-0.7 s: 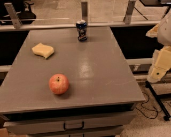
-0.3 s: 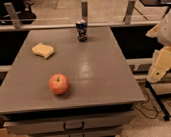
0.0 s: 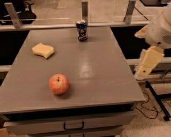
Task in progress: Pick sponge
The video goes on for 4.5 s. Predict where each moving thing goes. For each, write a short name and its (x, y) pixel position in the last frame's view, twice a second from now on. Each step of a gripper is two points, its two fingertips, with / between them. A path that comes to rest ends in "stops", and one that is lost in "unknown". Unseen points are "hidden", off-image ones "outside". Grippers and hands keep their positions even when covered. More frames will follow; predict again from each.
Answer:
yellow sponge: (43, 51) (43, 51) (43, 51) (43, 51) (43, 51) (43, 51) (43, 51) (43, 51) (42, 46) (41, 42)
robot gripper: (138, 78)/(135, 35) (105, 68)/(105, 31) (84, 63)/(86, 28) (70, 62)/(74, 27) (59, 64)/(65, 32) (47, 66)/(56, 37) (40, 65)/(51, 40) (41, 60)/(48, 45) (42, 53)/(47, 43) (43, 48)/(47, 39)

